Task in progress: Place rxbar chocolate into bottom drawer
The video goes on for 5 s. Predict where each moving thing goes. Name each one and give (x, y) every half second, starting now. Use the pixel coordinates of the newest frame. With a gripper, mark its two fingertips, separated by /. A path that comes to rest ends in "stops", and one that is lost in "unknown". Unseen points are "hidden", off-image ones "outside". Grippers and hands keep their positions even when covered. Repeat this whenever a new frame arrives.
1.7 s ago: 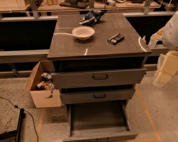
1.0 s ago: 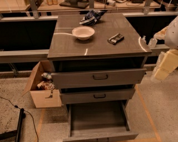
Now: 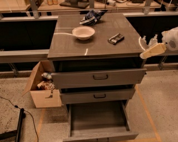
white gripper with yellow fingers: (141, 56)/(144, 53) (140, 55)/(143, 52) (137, 50)/(140, 47) (132, 46)/(136, 43) (125, 45)/(129, 42) (118, 44)/(122, 41) (113, 44)/(117, 41) (110, 44)/(113, 41) (107, 45)/(111, 40) (108, 43)/(112, 38) (108, 42)/(114, 36)

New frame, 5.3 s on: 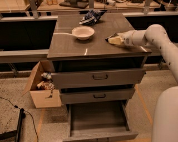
black rxbar chocolate bar: (113, 38) (113, 38) (113, 38) (122, 36) (134, 30) (136, 39) (135, 44) (134, 52) (130, 67) (119, 90) (106, 113)
white gripper with yellow fingers: (109, 41)/(115, 35) (109, 41)/(115, 35) (109, 41)/(115, 35) (118, 39)/(125, 32) (130, 34)/(137, 26) (133, 44)/(138, 33) (133, 50)/(136, 37) (132, 58)/(133, 44) (129, 74)/(128, 58) (119, 98)/(116, 81) (107, 121)/(103, 103)

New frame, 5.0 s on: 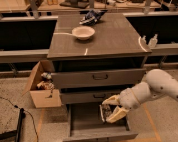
black rxbar chocolate bar: (106, 113) (104, 118) (105, 120) (116, 126) (118, 122) (118, 117) (118, 116) (111, 116) (104, 115) (97, 116) (95, 117)
white gripper with yellow fingers: (107, 121)/(103, 103) (105, 124)/(101, 108) (104, 126)/(101, 110) (113, 132)/(113, 117) (115, 127)/(117, 115) (115, 122)/(118, 111) (115, 121)/(118, 110) (108, 120)/(112, 110) (101, 119)/(105, 110) (95, 120)/(98, 110) (92, 120)/(95, 111)

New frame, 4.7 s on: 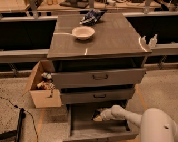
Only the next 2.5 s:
black rxbar chocolate bar: (96, 116) (94, 117) (93, 119) (94, 122) (94, 123) (94, 123)
white gripper with yellow fingers: (93, 120)/(97, 110) (92, 121)/(95, 112) (91, 122)/(94, 113) (91, 125)/(96, 113) (97, 124)/(102, 112) (102, 121)/(107, 112)

